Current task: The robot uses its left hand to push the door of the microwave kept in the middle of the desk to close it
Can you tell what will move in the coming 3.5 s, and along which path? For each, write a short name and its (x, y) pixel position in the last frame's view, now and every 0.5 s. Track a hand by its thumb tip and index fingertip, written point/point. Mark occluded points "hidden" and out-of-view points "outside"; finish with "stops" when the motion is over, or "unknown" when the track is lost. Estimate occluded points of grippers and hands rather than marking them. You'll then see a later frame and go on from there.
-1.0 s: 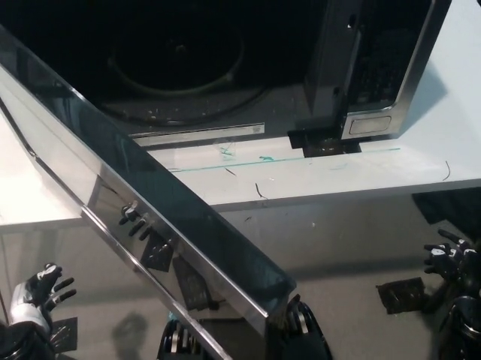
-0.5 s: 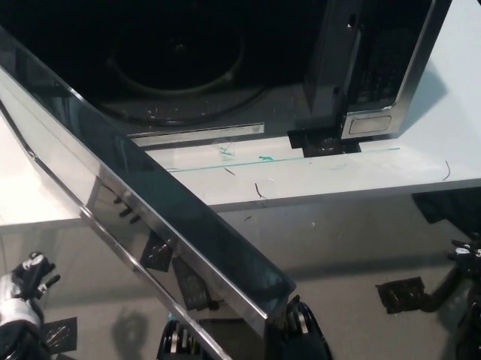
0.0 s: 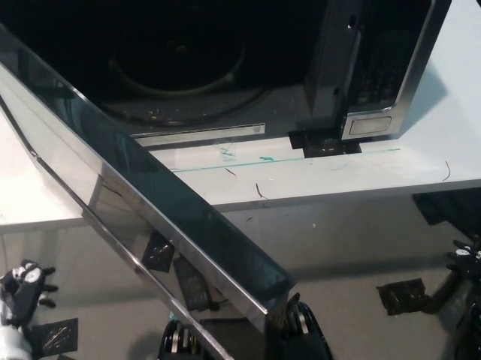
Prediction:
microwave door: (139, 200) (139, 200) (170, 168) (178, 112) (174, 73) (170, 70) (176, 72) (176, 72)
left robot hand: (33, 267)/(55, 270) (80, 256)/(71, 240) (148, 184)/(134, 167) (191, 113)/(176, 98) (197, 62)/(182, 47) (187, 39)/(172, 21) (68, 191)/(50, 180) (65, 283)/(50, 279)
right robot hand: (456, 252)/(454, 242) (455, 254)/(452, 245) (453, 260)/(458, 246) (449, 264)/(459, 247) (446, 266)/(458, 249) (444, 268)/(458, 253) (452, 268)/(460, 251) (452, 267)/(461, 248)

